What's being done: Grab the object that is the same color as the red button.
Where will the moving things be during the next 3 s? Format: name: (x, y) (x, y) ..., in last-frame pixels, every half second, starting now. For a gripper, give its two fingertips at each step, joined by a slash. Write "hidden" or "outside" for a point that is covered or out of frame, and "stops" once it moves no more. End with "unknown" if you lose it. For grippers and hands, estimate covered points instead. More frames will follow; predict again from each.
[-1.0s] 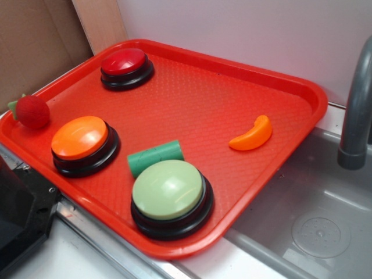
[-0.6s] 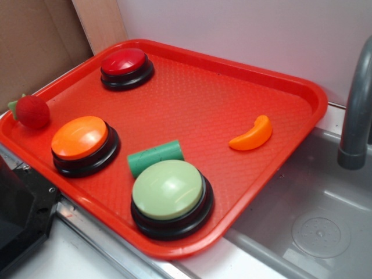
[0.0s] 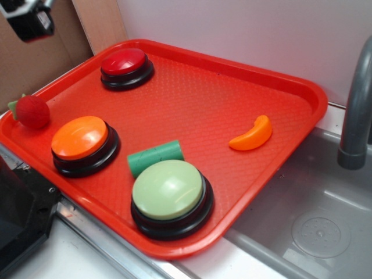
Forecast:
red toy strawberry: (31, 112) (31, 112) (30, 112) (30, 113) (36, 100) (52, 59) (75, 27)
robot's right gripper: outside/(46, 44) (9, 101)/(52, 80) (13, 128)/(52, 108) (26, 133)/(55, 117) (29, 126)/(52, 115) (52, 80)/(76, 74) (88, 26)/(111, 23)

